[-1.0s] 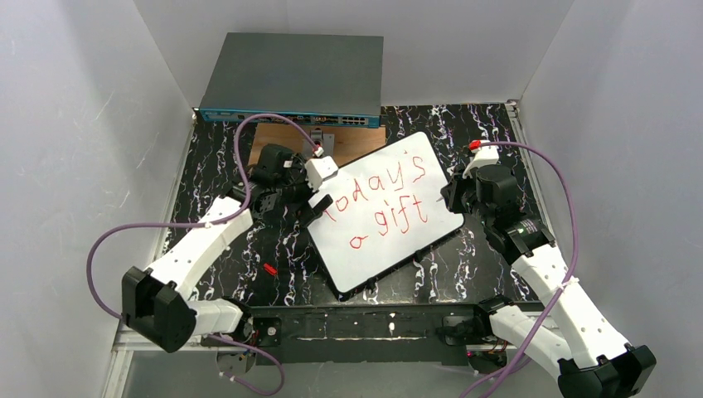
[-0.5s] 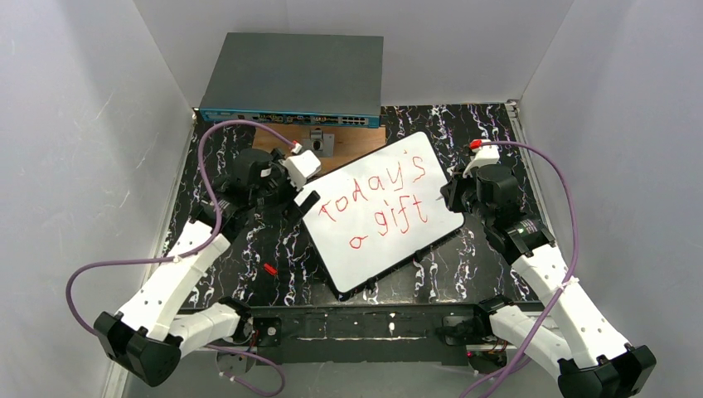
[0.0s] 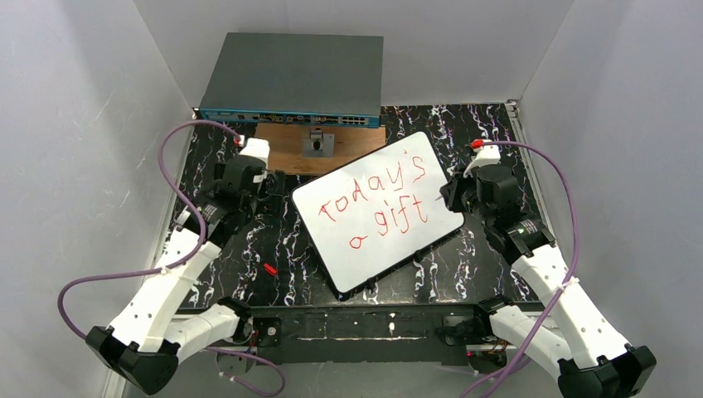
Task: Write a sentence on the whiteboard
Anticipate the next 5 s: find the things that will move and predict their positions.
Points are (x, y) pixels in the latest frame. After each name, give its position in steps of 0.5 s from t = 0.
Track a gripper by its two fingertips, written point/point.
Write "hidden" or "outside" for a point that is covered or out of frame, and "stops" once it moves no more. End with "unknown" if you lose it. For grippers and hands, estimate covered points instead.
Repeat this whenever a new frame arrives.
whiteboard marker: (457, 194) (454, 194) (456, 199) (466, 208) (470, 217) stops
robot's left gripper: (235, 192)/(272, 198) (223, 251)/(250, 239) (234, 274)/(256, 256) (237, 292)/(253, 274) (248, 288)/(259, 272) (260, 296)/(268, 284) (265, 280)/(273, 270) (268, 278)/(275, 270) (271, 274)/(272, 272) (277, 265)/(279, 264) (280, 254)/(281, 253)
robot's right gripper: (443, 188)/(447, 188) (443, 188)/(446, 188) (446, 194)/(450, 195) (459, 202)/(462, 203) (463, 211)/(466, 211) (462, 211)/(465, 211) (462, 210)/(465, 211) (461, 211)/(465, 211) (461, 211)/(465, 211) (460, 210)/(463, 210) (456, 208)/(459, 209)

